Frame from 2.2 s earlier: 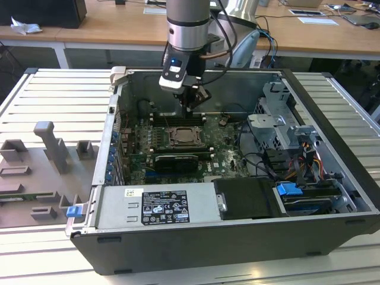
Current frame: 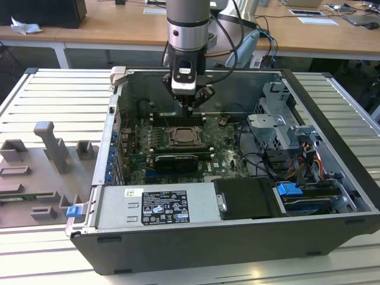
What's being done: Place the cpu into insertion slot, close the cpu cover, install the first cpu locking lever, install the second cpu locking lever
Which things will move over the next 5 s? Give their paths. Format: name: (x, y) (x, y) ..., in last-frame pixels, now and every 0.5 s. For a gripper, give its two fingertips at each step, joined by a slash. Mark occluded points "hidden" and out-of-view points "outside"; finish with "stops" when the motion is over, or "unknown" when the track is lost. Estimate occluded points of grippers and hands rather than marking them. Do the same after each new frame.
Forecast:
gripper: (188, 118)/(188, 118) (188, 118)/(188, 117) (188, 117)/(187, 117) (187, 117)/(187, 117) (187, 117)/(187, 117) (187, 117)/(187, 117) (187, 117)/(187, 117) (186, 117)/(186, 117) (183, 117)/(183, 117) (183, 117)/(182, 117) (178, 117)/(177, 117)

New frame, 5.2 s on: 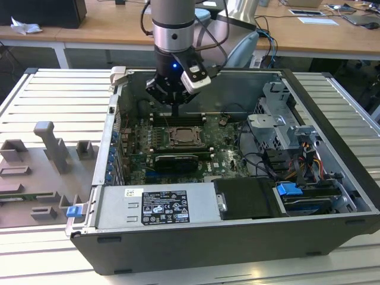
metal cpu locking lever: (166, 121) (166, 121) (166, 121) (166, 121) (166, 121) (167, 121) (167, 121) (167, 121) (170, 120) (176, 121) (181, 122)
gripper: (174, 117)/(174, 117) (165, 117)/(165, 117) (159, 117)/(158, 117) (157, 115)/(157, 115) (158, 114)/(158, 114) (159, 114)/(159, 114) (159, 114)/(159, 114) (160, 114)/(160, 114) (166, 114)/(166, 114) (177, 114)/(177, 114) (180, 114)/(180, 114)

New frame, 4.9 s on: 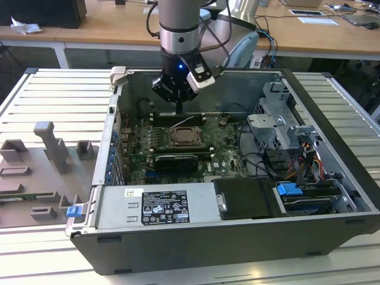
gripper: (180, 113)/(179, 113) (182, 117)/(182, 117) (183, 118)/(183, 118) (186, 119)/(186, 119) (187, 120)/(187, 120) (188, 121)/(188, 121) (189, 123)/(189, 123) (190, 125)/(189, 125) stops

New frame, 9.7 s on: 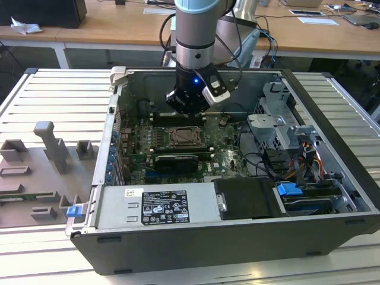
gripper: (191, 124)/(191, 124) (192, 120)/(192, 120) (192, 121)/(192, 121) (193, 125)/(193, 125) (193, 127)/(193, 127) (193, 128)/(193, 128) (194, 131)/(194, 131) (194, 134)/(194, 134) (194, 137)/(193, 137) (186, 139)/(186, 139) (180, 140)/(180, 140)

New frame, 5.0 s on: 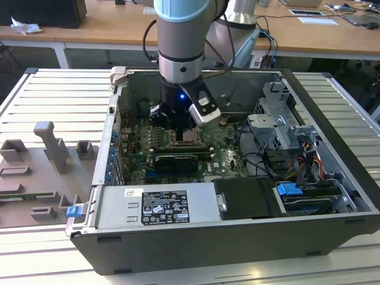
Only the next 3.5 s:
gripper: (180, 140)/(180, 140) (177, 144)/(177, 144) (176, 146)/(176, 146) (175, 146)/(174, 147) (172, 148)/(172, 148) (171, 148)/(171, 148) (170, 148)/(170, 148) (168, 148)/(168, 148)

